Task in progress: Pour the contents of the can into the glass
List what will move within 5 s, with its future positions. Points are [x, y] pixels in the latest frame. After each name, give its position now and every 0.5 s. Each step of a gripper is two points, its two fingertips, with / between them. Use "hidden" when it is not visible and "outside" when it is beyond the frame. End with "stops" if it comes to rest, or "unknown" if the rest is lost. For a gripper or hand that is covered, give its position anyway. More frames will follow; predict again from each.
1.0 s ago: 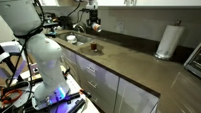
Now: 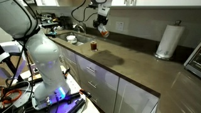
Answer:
orange and white can: [103, 31] [105, 33] [107, 35] [109, 38] [111, 41] [112, 45] [113, 47] [114, 50] stops
gripper: [97, 30]/[101, 29] [98, 30]/[102, 29] [98, 32]/[102, 31] [101, 34]/[105, 32] [104, 38]/[107, 36] [106, 41]/[109, 39] [107, 44]/[111, 43] [109, 45]/[112, 44] [109, 46]/[112, 45] [109, 46]/[114, 45] [109, 47]/[115, 45]

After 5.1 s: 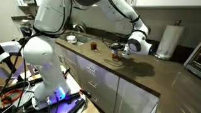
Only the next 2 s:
gripper: [109, 47]/[115, 45] [111, 47]/[117, 46] [111, 47]/[117, 46] [108, 44]/[115, 44] [106, 42]/[113, 42]

